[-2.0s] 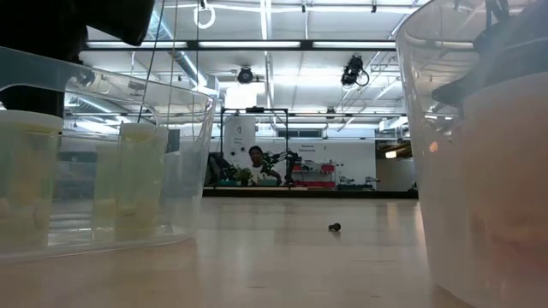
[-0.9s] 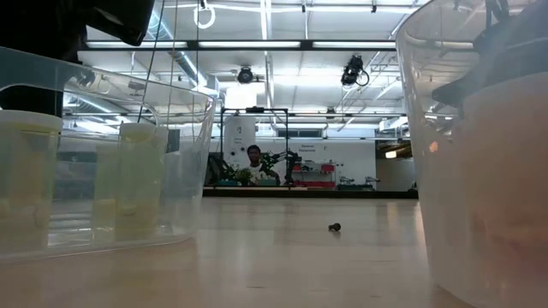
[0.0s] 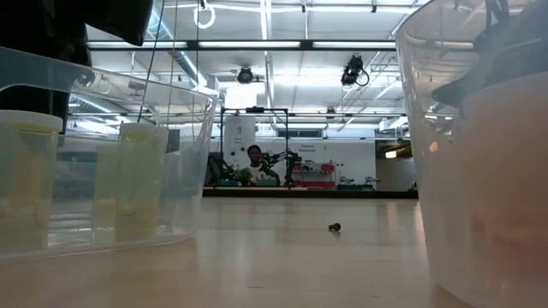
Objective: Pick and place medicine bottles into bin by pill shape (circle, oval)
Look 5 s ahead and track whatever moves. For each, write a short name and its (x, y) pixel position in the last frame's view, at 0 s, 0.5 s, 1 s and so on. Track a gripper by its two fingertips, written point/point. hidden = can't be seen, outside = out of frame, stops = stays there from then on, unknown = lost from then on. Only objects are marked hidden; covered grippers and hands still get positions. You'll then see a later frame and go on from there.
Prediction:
orange pill bottle: hidden hidden hidden hidden hidden hidden hidden hidden (15, 183) (28, 168) (58, 140)
pale green pill bottle: (140, 181) (140, 181) (126, 181) (119, 181) (119, 180) (89, 187) (48, 203) (49, 204) (47, 209) stops
pale green pill bottle: (24, 181) (24, 181) (13, 181) (9, 181) (8, 181) (8, 179) hidden hidden hidden hidden hidden
clear plastic bin with handles: (99, 156) (99, 156) (90, 156) (86, 157) (86, 156) (90, 145) (97, 137) (98, 142) (96, 155) (94, 161) (94, 161)
robot's left gripper: (55, 145)/(42, 148) (70, 138)/(42, 149) (38, 138)/outside (35, 143)/outside (33, 178)/outside (27, 202)/outside (29, 196)/outside (32, 196)/outside (24, 192)/outside (40, 163)/(11, 162) (65, 139)/(40, 137)

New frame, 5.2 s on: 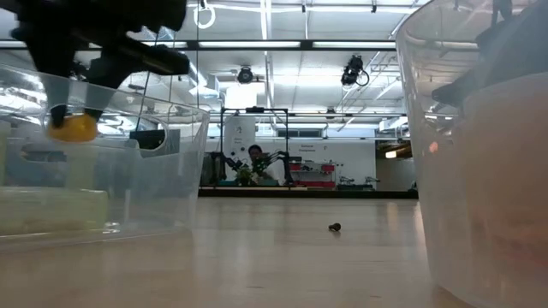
orange pill bottle: (73, 128) (114, 120) (137, 119) (146, 122) (179, 97) (231, 67) (255, 59) (260, 57) (268, 55) (273, 55) (274, 56)
robot's left gripper: (86, 131)/(63, 128) (129, 116)/(115, 113) (145, 120)/(134, 117) (151, 122)/(140, 119) (177, 104)/(168, 101) (241, 62)/(237, 58) (264, 57)/(261, 53) (262, 58)/(260, 54) (271, 55)/(269, 50) (277, 54)/(276, 49) (277, 56)/(277, 52)
robot's right gripper: (426, 98)/(426, 98) (429, 32)/(429, 32) (423, 33)/(423, 33) (378, 43)/(378, 44) (332, 76)/(332, 76) (331, 66)/(331, 69) (316, 49)/(316, 60) (283, 49)/(282, 59) (280, 37)/(281, 47) (280, 43)/(282, 49) (280, 44)/(281, 48)

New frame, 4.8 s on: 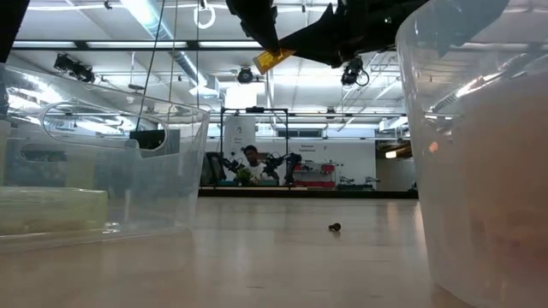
orange pill bottle: (274, 56) (274, 57) (289, 56) (312, 51) (324, 39) (322, 16) hidden hidden hidden hidden (325, 15)
robot's left gripper: (277, 56)/(277, 51) (277, 57)/(276, 51) (269, 60)/(267, 53) (262, 62)/(262, 56) (286, 88)/(288, 82) (308, 50)/(311, 40) (321, 21)/(325, 8) outside outside outside (320, 20)/(322, 13)
robot's right gripper: (280, 44)/(281, 48) (280, 45)/(282, 49) (281, 48)/(283, 52) (313, 37)/(313, 41) (332, 33)/(332, 38) outside/(330, 6) outside outside outside outside (349, 15)/(347, 27)

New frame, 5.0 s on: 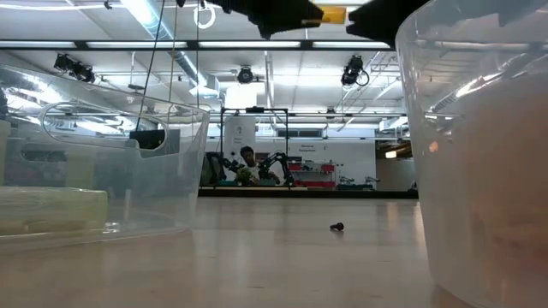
orange pill bottle: (325, 15) (275, 70) (175, 68) (108, 54) (69, 127) (78, 165) (81, 178) (83, 182) (86, 186) stops
robot's left gripper: (320, 20)/(322, 13) (272, 73)/(272, 65) (172, 77)/(169, 61) (103, 63)/(98, 41) (63, 125)/(54, 114) (72, 165)/(62, 163) (77, 174)/(66, 173) (106, 142)/(86, 137) (118, 98)/(76, 69) (97, 151)/(60, 135) (98, 177)/(62, 163)
robot's right gripper: (349, 15)/(347, 27) (382, 38)/(379, 48) (389, 44)/(386, 53) (389, 43)/(386, 53) (384, 46)/(381, 55) stops

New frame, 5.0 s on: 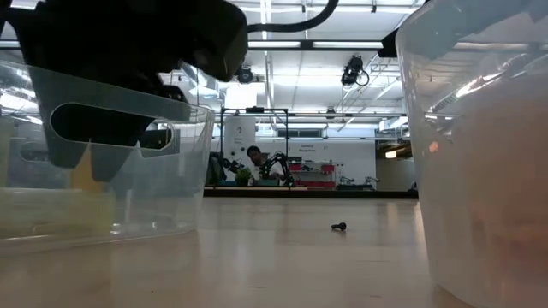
orange pill bottle: (88, 186) (85, 186) (82, 187) (80, 188) (78, 189) (79, 190) (74, 191) stops
pale green pill bottle: (50, 214) (47, 214) (37, 213) (28, 211) (30, 211) (40, 210) (48, 181) (85, 119) (195, 68) (297, 60) (323, 53)
clear plastic bin with handles: (98, 161) (96, 160) (91, 160) stops
robot's left gripper: (98, 177)/(62, 163) (90, 208)/(45, 194) (92, 199)/(65, 193) (69, 197)/(42, 191) (47, 205)/outside (44, 220)/(12, 220) (44, 196)/(18, 194) (76, 134)/(54, 123) (219, 81)/(214, 71) (320, 59)/(323, 51) (331, 55)/(334, 48)
robot's right gripper: (384, 43)/(381, 53) (384, 42)/(381, 53) (384, 42)/(381, 53) (384, 42)/(381, 53) (384, 42)/(381, 53) (384, 42)/(381, 53) (384, 42)/(381, 53) (384, 42)/(381, 53) (384, 40)/(380, 51) (393, 31)/(385, 43) (379, 29)/(374, 41)

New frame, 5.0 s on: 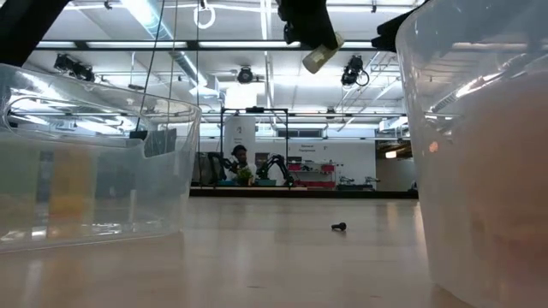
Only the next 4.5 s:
pale green pill bottle: (323, 53) (324, 59) (325, 63) (325, 64) (333, 48) (347, 24) (355, 15) (355, 15) (354, 40) (355, 38)
robot's left gripper: (331, 55)/(334, 48) (332, 59)/(335, 54) (333, 62)/(336, 59) (330, 64)/(334, 61) (329, 53)/(333, 50) (353, 22)/(358, 16) (360, 14)/(366, 7) (357, 18)/(363, 10) (341, 21)/(339, 22) (348, 5)/(330, 20)
robot's right gripper: (379, 29)/(374, 41) (349, 34)/(347, 47) (339, 41)/(339, 51) (341, 33)/(339, 42) (345, 48)/(344, 54) (342, 43)/(344, 52) (341, 34)/(343, 42) (342, 33)/(342, 39) (344, 56)/(346, 63) (347, 37)/(345, 54)

